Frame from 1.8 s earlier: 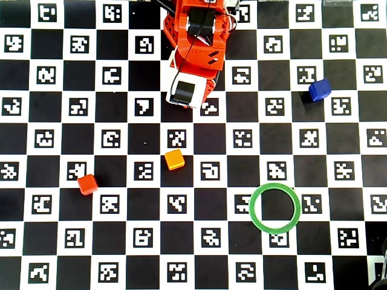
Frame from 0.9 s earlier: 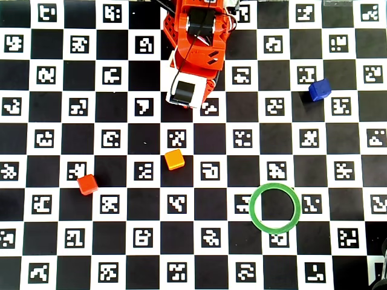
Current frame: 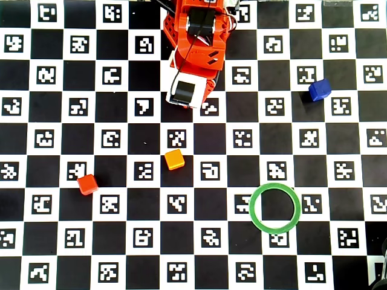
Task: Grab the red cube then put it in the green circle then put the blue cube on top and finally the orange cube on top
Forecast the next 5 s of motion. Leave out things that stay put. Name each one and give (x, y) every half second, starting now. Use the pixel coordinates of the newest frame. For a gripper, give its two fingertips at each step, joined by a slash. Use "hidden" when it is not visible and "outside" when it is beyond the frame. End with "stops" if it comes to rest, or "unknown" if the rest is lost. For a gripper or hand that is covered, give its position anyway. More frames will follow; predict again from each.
red robot gripper: (186, 108)/(189, 106) (186, 108)/(189, 106) (186, 108)/(189, 106) (186, 108)/(190, 107) (185, 108)/(191, 108) (184, 109)/(189, 108) (173, 115)/(174, 112) (154, 127)/(151, 120) (112, 158)/(108, 140) (102, 183)/(94, 157) (101, 195)/(90, 169)

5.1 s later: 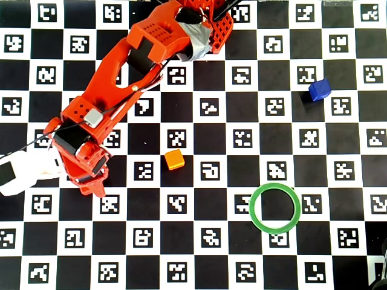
red robot gripper: (101, 196)/(90, 171) (97, 199)/(86, 174) (93, 202)/(85, 176) (90, 205)/(83, 178) (92, 200)/(85, 179) (95, 198)/(86, 179) (108, 192)/(100, 174) (128, 183)/(122, 165) (166, 176)/(163, 157) (224, 175)/(223, 157) (260, 188)/(261, 169)

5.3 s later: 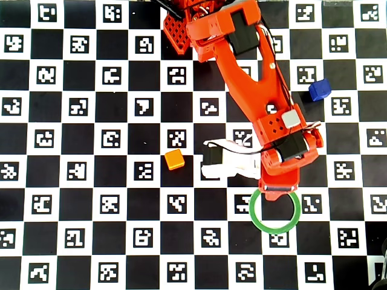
red robot gripper: (272, 200)/(273, 181) (283, 214)/(284, 194) (283, 222)/(284, 202) (279, 225)/(280, 205) (279, 226)/(280, 205) (277, 225)/(279, 204) (276, 228)/(278, 203) (276, 234)/(279, 202) (275, 234)/(278, 199) (274, 224)/(278, 187) (274, 181)/(278, 144)

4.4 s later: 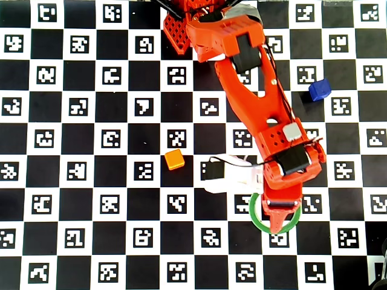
red robot gripper: (275, 233)/(278, 195) (274, 189)/(278, 153) (274, 146)/(279, 111) (284, 122)/(287, 88) (303, 111)/(300, 79) (321, 100)/(313, 70) (334, 100)/(322, 69) (336, 106)/(322, 76) (333, 113)/(319, 80) (332, 109)/(319, 81) (330, 106)/(319, 82)

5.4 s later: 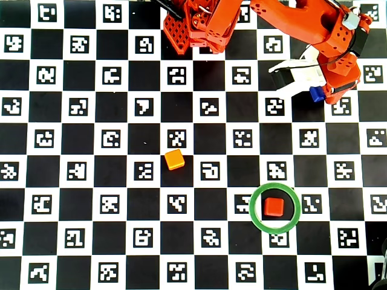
blue cube: (320, 91) (317, 95) (314, 100) (310, 127) (306, 159) (292, 187) (281, 202) (279, 204) (278, 204) stops
red robot gripper: (329, 103)/(319, 82) (327, 108)/(317, 87) (325, 113)/(315, 91) (319, 141)/(313, 119) (312, 174)/(310, 151) (297, 204)/(299, 181) (286, 219)/(287, 196) (284, 221)/(285, 198) (283, 221)/(284, 198) (281, 224)/(283, 198) (279, 232)/(282, 198)

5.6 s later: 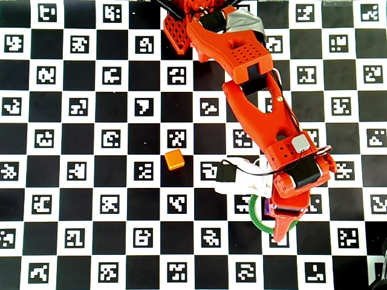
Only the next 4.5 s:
red robot gripper: (277, 242)/(282, 198) (266, 228)/(268, 181) (255, 214)/(253, 165) (240, 195)/(233, 146) (227, 174)/(210, 133) (209, 167)/(191, 132) (195, 184)/(180, 147) (188, 190)/(174, 151) (188, 193)/(174, 153) (187, 196)/(173, 155)

